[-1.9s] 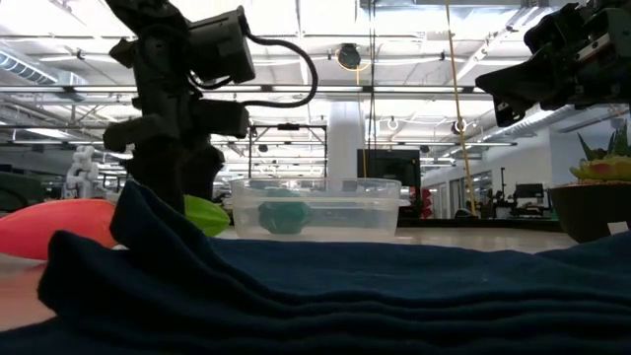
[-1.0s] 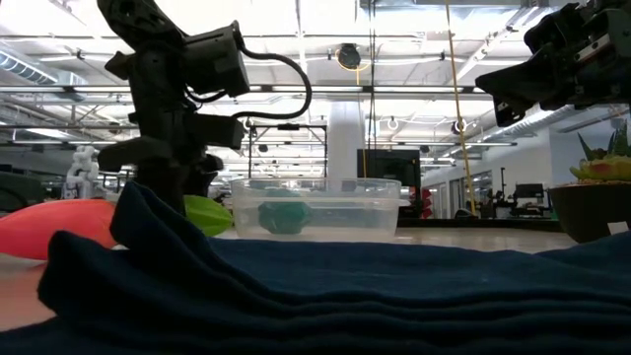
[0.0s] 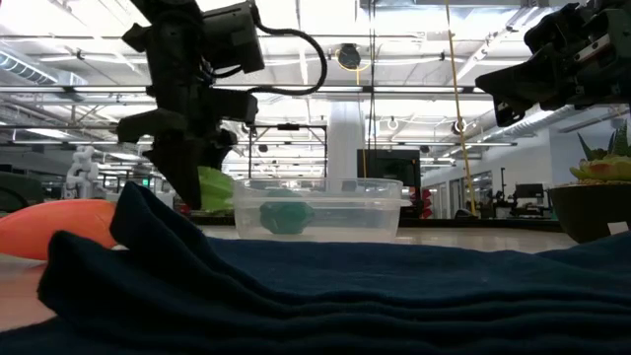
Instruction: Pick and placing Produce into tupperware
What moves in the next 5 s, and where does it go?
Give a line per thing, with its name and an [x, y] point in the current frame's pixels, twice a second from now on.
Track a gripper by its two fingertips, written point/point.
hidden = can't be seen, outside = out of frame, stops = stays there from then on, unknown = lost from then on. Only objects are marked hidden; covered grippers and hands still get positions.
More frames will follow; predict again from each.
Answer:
light green toy starfruit: [209, 190] [234, 168] [259, 146] [284, 124] [317, 112] [334, 118] [341, 136] [348, 155] [351, 175] [354, 194] [354, 202]
robot's left gripper: [217, 205]/[199, 210] [238, 178]/[222, 182] [246, 173]/[232, 177] [287, 142]/[281, 139] [326, 106]/[323, 99] [353, 152]/[350, 149] [345, 168]/[331, 170] [356, 179]/[333, 185] [367, 194]/[342, 203] [363, 214]/[337, 223] [365, 213]/[336, 222]

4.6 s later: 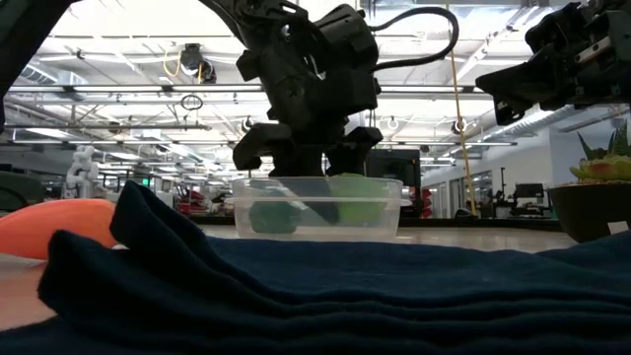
light green toy starfruit: [355, 198] [354, 203] [354, 209] [353, 214] stops
robot's left gripper: [364, 213]/[337, 222] [364, 217]/[335, 226] [359, 237]/[329, 246] [362, 235]/[326, 245] [360, 216]/[325, 222] [352, 215]/[318, 220] [356, 145]/[331, 145] [322, 120]/[317, 120] [297, 30]/[296, 30] outside [228, 10]/[228, 10]
robot's right gripper: [476, 82]/[476, 82] [476, 82]/[476, 82] [476, 82]/[476, 82] [476, 82]/[476, 82] [476, 82]/[476, 82] [476, 81]/[476, 81] [476, 82]/[476, 82] [476, 81]/[476, 81] [479, 63]/[479, 63] [479, 59]/[479, 59] [480, 58]/[480, 58]

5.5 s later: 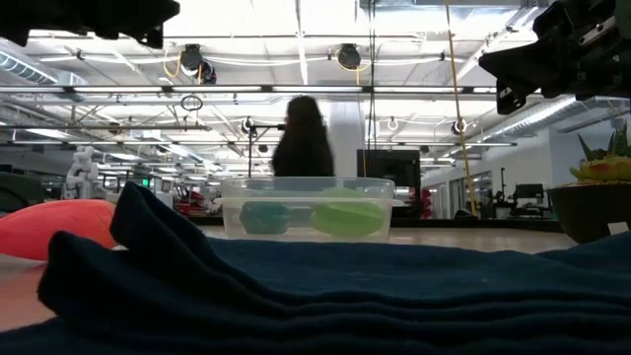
robot's left gripper: [177, 6]/[177, 6] [159, 26]/[159, 26] [162, 26]/[160, 25] [162, 18]/[162, 18] [177, 24]/[177, 24] [168, 26]/[168, 26] [156, 57]/[155, 57] [184, 65]/[166, 66] [209, 68]/[154, 95] [194, 78]/[130, 82] [151, 50]/outside
robot's right gripper: [480, 60]/[480, 60] [480, 60]/[480, 60] [480, 66]/[480, 66] [480, 66]/[480, 66] [480, 66]/[480, 66] [481, 75]/[481, 75] [481, 73]/[481, 73] [480, 71]/[480, 71] [480, 71]/[480, 71] [478, 78]/[478, 78] [478, 84]/[478, 84]

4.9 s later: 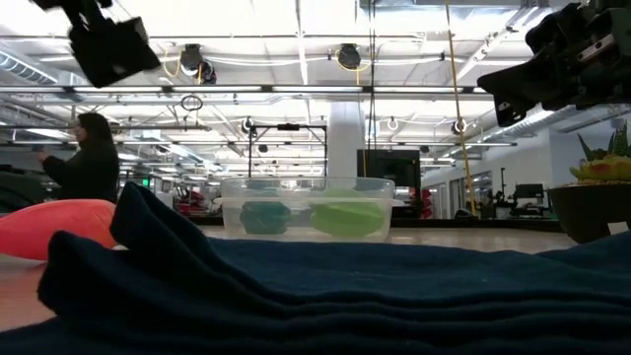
orange toy carrot: [71, 230] [71, 230] [71, 230] [71, 230] [71, 230] [71, 230] [71, 230] [72, 229] [73, 229] [75, 228] [86, 229]
robot's left gripper: [157, 63]/outside [204, 32]/outside [154, 105]/[183, 44] [118, 95]/[161, 57] [85, 145]/[135, 125] [66, 161]/[118, 152] [68, 176]/[121, 171] [68, 193]/[119, 193] [71, 216]/[124, 219] [68, 243]/[115, 254] [97, 247]/[103, 254]
robot's right gripper: [478, 81]/[478, 81] [480, 96]/[480, 96] [480, 97]/[480, 97] [480, 98]/[480, 98] [481, 104]/[481, 104] stops

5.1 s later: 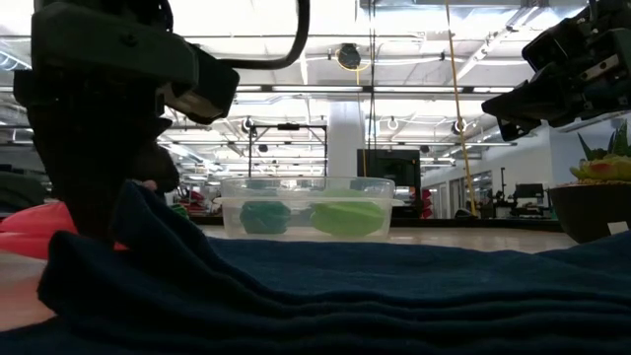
orange toy carrot: [89, 229] [108, 224] [148, 122] [186, 39] [208, 22] [272, 21] [296, 55] [311, 97] [317, 124] [313, 128] [312, 154]
robot's left gripper: [98, 247]/[103, 253] [107, 242]/[112, 249] [151, 139]/[159, 131] [191, 60]/[195, 47] [213, 43]/[217, 31] [278, 23]/[285, 10] [305, 95]/[310, 84] [330, 116]/[335, 102] [320, 143]/[319, 134] [316, 145]/[320, 134] [309, 165]/[320, 156]
robot's right gripper: [482, 106]/[482, 106] [482, 106]/[482, 106] [482, 106]/[482, 106] [482, 107]/[482, 107] [480, 95]/[480, 95] [479, 86]/[479, 86] [479, 87]/[479, 87] [478, 88]/[478, 88] [477, 96]/[477, 96] stops

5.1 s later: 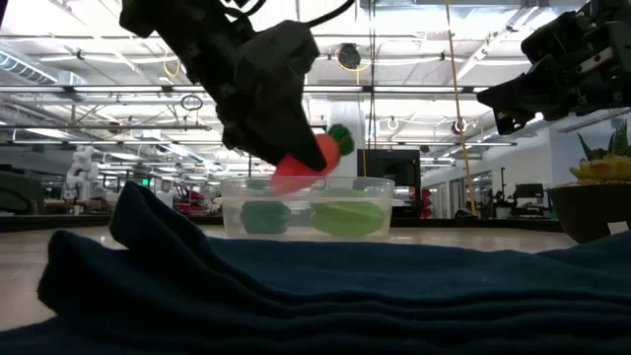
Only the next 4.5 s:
orange toy carrot: [312, 161] [309, 177] [292, 194] [290, 198] [290, 198] [296, 194] [298, 193] [295, 196] [288, 202] [288, 201]
robot's left gripper: [312, 174]/[323, 167] [312, 190]/[324, 182] [296, 203]/[298, 204] [296, 211]/[297, 206] [298, 210]/[294, 207] [299, 209]/[294, 206] [309, 203]/[306, 198] [300, 209]/[298, 204] [292, 215]/[288, 211] [293, 215]/[285, 211]

